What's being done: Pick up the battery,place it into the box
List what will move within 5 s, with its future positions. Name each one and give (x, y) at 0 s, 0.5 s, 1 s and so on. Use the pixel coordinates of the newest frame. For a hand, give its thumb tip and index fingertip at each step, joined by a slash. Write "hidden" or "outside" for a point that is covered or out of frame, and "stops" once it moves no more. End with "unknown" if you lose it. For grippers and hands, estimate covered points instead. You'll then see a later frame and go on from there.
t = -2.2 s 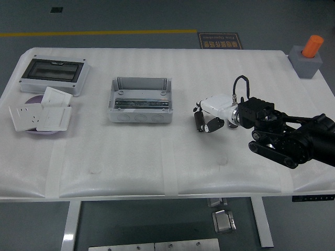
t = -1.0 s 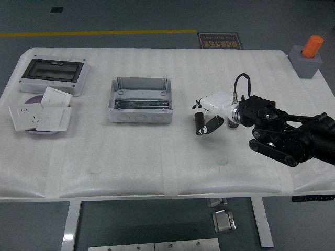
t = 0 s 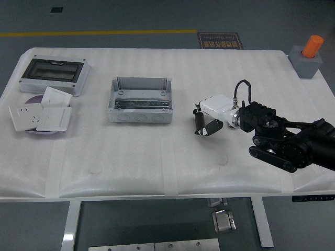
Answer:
dark brown cylindrical battery: (199, 121) (200, 122) (189, 108) (158, 87) (154, 93) (149, 106) (148, 106) (153, 106) (148, 106) (152, 106) (149, 106)
white five-fingered robot hand: (195, 133)/(194, 112) (193, 131)/(195, 118) (182, 117)/(183, 102) (149, 96)/(152, 82) (147, 97)/(149, 76) (158, 103)/(160, 69) (189, 109)/(194, 75) (226, 125)/(231, 95) (229, 131)/(234, 101) (228, 131)/(233, 104) (227, 130)/(233, 108)

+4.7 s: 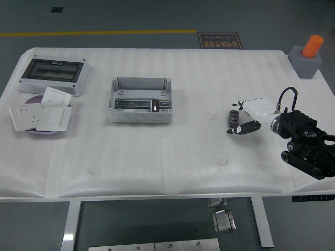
dark brown cylindrical battery: (155, 106) (146, 106) (152, 106) (153, 106) (153, 106) (153, 106) (153, 106) (152, 106) (146, 106) stops
dark cylindrical battery with white print: (233, 119) (233, 119) (233, 120) (233, 120) (231, 112) (193, 87) (152, 88) (153, 99) (153, 106) (157, 107) (159, 107)
white five-fingered robot hand: (227, 131)/(232, 105) (227, 129)/(233, 110) (227, 130)/(234, 111) (227, 129)/(233, 112) (225, 121)/(231, 104) (186, 97)/(193, 77) (145, 98)/(153, 78) (147, 102)/(151, 78) (149, 99)/(157, 69) (169, 98)/(183, 66) (193, 103)/(207, 77)

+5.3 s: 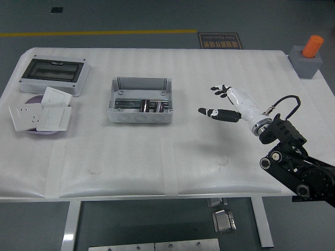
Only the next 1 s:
white five-fingered robot hand: (198, 110)/(210, 88) (202, 112)/(215, 90) (211, 106)/(224, 83)

